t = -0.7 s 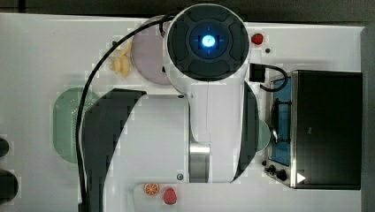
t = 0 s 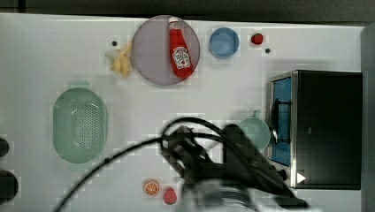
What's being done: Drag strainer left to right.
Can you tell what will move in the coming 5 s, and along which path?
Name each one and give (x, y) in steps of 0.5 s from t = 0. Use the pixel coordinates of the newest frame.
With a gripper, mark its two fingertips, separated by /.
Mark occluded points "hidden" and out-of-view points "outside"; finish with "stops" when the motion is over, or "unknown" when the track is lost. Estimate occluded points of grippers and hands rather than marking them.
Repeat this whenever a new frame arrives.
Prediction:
green oval strainer: (80, 125) (80, 125) (80, 125) (80, 125) (89, 126) (85, 128) (100, 122) (120, 116) (143, 117) (167, 119) (190, 122)
black robot gripper: (186, 148)/(210, 139) (121, 136)/(138, 143) (73, 125)/(84, 145) (84, 117)/(92, 135) (103, 121)/(109, 125) (101, 124)/(106, 126) (115, 119)/(120, 121) (136, 115)/(140, 116) (158, 116)/(163, 117) (181, 117)/(186, 118) (204, 119)/(208, 120)

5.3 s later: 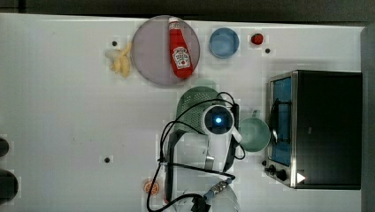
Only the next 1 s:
black robot gripper: (216, 120)/(220, 121) (206, 119)/(225, 120) (203, 119)/(229, 124)

